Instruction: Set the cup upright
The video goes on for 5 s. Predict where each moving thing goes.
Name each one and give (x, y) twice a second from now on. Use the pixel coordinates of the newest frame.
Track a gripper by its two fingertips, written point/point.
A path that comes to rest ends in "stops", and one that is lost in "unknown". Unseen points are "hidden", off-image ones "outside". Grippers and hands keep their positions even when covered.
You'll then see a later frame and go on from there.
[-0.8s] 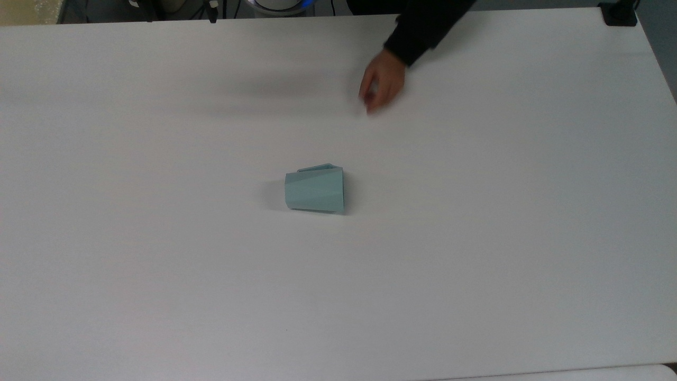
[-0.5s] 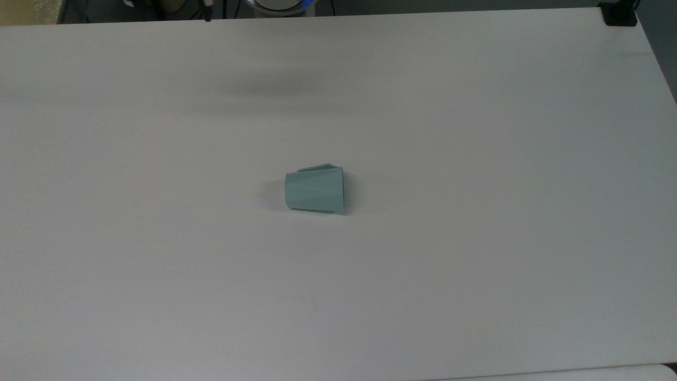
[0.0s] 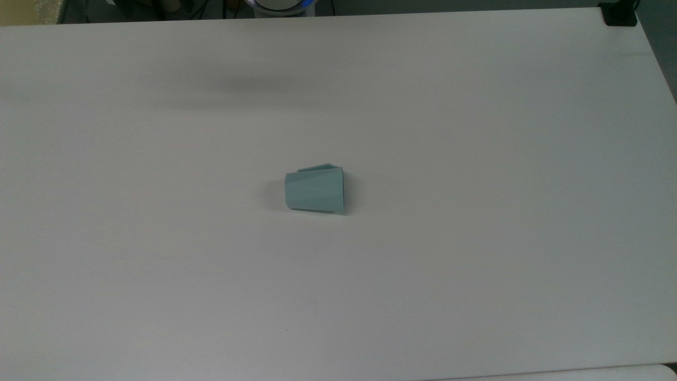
black robot gripper: (127, 16)/(190, 15) (136, 18)/(201, 16) (162, 24)/(232, 22) (225, 76)/(291, 93) (293, 119)/(341, 142) (325, 143)/(362, 162) (325, 160)/(356, 175) (310, 170)/(340, 186) (304, 181)/(328, 192) (304, 186)/(315, 192) (306, 179)/(311, 183)

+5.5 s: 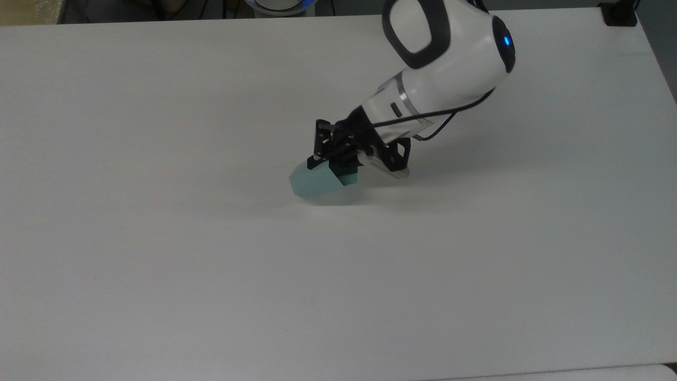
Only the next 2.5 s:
teal hexagonal cup: (323, 175) (319, 144) (302, 141) (289, 148) stops
black robot gripper: (309, 165)/(313, 169) (301, 142)/(306, 145) (282, 142)/(288, 144) (264, 146)/(275, 149) (244, 134)/(287, 143) (217, 87)/(274, 97)

